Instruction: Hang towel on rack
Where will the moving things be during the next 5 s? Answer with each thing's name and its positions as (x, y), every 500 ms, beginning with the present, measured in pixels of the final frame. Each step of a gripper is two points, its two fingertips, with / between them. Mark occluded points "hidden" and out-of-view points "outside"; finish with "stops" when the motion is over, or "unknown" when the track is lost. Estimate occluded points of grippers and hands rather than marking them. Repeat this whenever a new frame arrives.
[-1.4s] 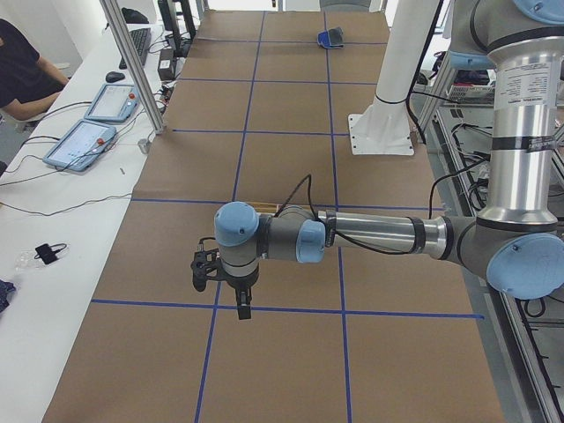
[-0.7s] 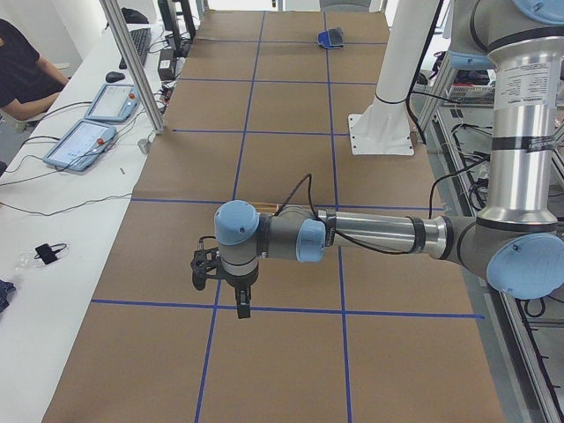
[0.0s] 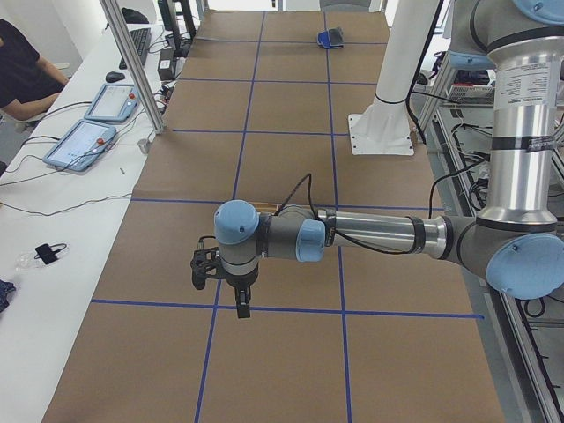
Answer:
robot's left gripper: (244, 312)/(244, 280) (241, 309)/(241, 277) (236, 310)/(237, 278) (231, 316)/(233, 284) (230, 316)/(233, 284) (229, 314)/(232, 282) (231, 310)/(233, 278) (231, 309)/(233, 277) (228, 305)/(231, 273) (228, 298)/(231, 266) (228, 298)/(232, 266)
robot's right gripper: (273, 8)/(276, 2) (271, 8)/(274, 1) (267, 7)/(269, 0) (267, 11)/(269, 4) (266, 14)/(269, 9) (268, 20)/(269, 16) (288, 27)/(286, 22) (308, 28)/(307, 23) (321, 30)/(319, 23) (325, 29)/(322, 22) (327, 30)/(323, 23)

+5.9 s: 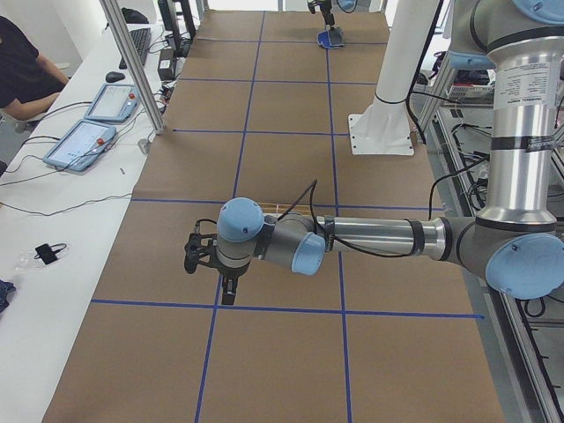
blue and grey towel: (330, 39) (330, 39) (329, 40) (328, 41) (310, 34) (292, 28) (275, 21) (272, 32) (269, 43) (267, 50) (266, 53)
robot's left gripper: (227, 297)/(231, 265) (225, 294)/(229, 262) (224, 292)/(229, 260) (224, 291)/(228, 260) (223, 291)/(228, 259) (213, 275)/(215, 243) (203, 235)/(201, 206) (207, 191)/(201, 166) (222, 151)/(213, 130) (239, 124)/(228, 106) (245, 111)/(233, 94)
robot's right gripper: (331, 32)/(326, 27) (332, 33)/(329, 29) (331, 33)/(331, 32) (328, 34)/(328, 33) (317, 29)/(316, 29) (296, 16)/(296, 16) (279, 8)/(279, 8) (277, 16)/(277, 16) (278, 31)/(278, 30) (278, 42)/(277, 41) (277, 46)/(276, 45)

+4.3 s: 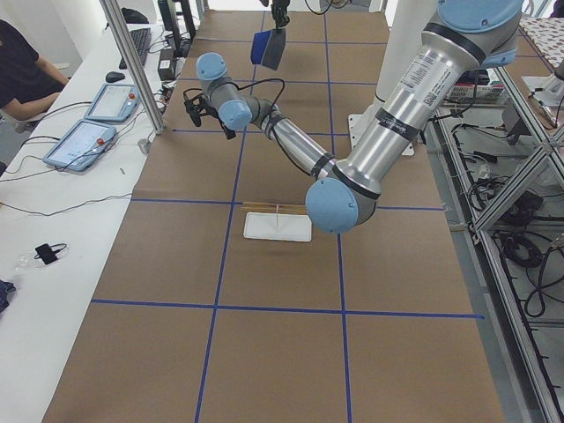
blue and grey towel: (268, 48) (267, 51) (266, 54) (266, 61) (267, 70) (267, 71) (268, 72) (268, 71) (269, 71) (266, 78) (264, 84)
robot's left gripper: (232, 135)/(223, 116) (242, 117)/(231, 99) (247, 103)/(235, 87) (253, 91)/(241, 75) (254, 84)/(241, 69) (254, 77)/(241, 62) (253, 74)/(240, 58) (255, 75)/(243, 60) (253, 72)/(246, 64) (250, 68)/(250, 68) (249, 68)/(249, 68)
robot's right gripper: (278, 36)/(277, 35) (278, 45)/(278, 45) (276, 46)/(275, 45) (278, 52)/(277, 52) (281, 56)/(280, 56) (283, 57)/(283, 56) (287, 57)/(287, 56) (289, 55)/(288, 54) (289, 54)/(288, 53) stops

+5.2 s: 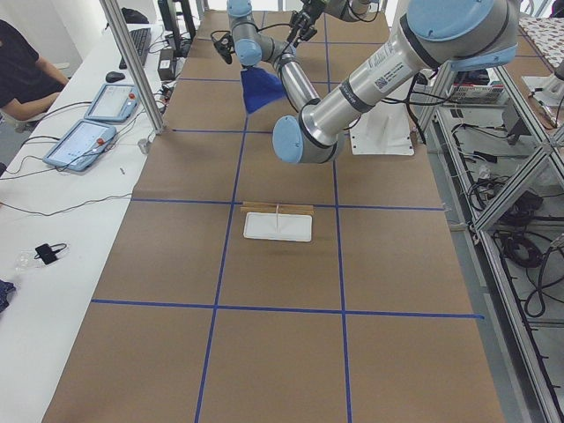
blue and grey towel: (263, 87) (255, 94) (252, 106) (259, 129) (264, 150) (266, 171) (268, 192) (269, 200) (270, 205) (271, 208) (271, 210)
robot's left gripper: (245, 68)/(245, 68) (232, 64)/(232, 64) (231, 74)/(231, 74) (240, 93)/(240, 93) (249, 123)/(249, 123) (254, 145)/(254, 145) (268, 173)/(268, 173) (277, 202)/(277, 202) (276, 226)/(276, 226) (274, 237)/(274, 236) (272, 262)/(271, 241)
robot's right gripper: (294, 49)/(289, 44) (298, 46)/(287, 34) (284, 33)/(275, 21) (277, 20)/(270, 8) (273, 8)/outside (277, 7)/outside stops

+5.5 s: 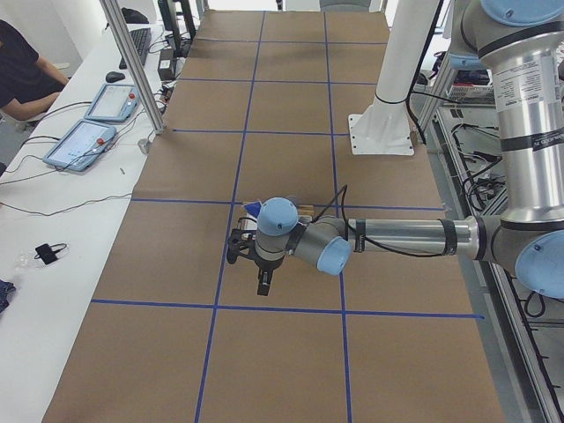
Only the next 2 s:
robot's left gripper: (263, 287)/(267, 259) (248, 307)/(255, 277) (236, 306)/(241, 275) (242, 313)/(245, 282) (244, 316)/(246, 284)

